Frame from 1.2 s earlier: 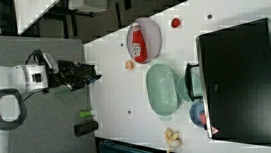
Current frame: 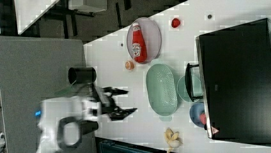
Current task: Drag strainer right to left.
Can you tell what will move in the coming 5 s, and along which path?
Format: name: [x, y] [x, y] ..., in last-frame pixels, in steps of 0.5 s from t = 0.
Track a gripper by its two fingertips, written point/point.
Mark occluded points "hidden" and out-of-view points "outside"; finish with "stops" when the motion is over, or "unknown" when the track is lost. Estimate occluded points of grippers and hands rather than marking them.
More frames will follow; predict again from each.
green oval strainer: [161, 90] [161, 90] [161, 89] [159, 90] [154, 91] [147, 93] [140, 93] [133, 93] [126, 94] [120, 95] [115, 96]
black robot gripper: [128, 92]/[137, 109] [139, 87]/[146, 104] [149, 83]/[155, 100] [156, 81]/[159, 98] [153, 84]/[155, 99] [145, 85]/[148, 100] [139, 85]/[141, 100] [133, 85]/[134, 99] [127, 85]/[127, 99] [121, 87]/[121, 101] [116, 89]/[117, 102]

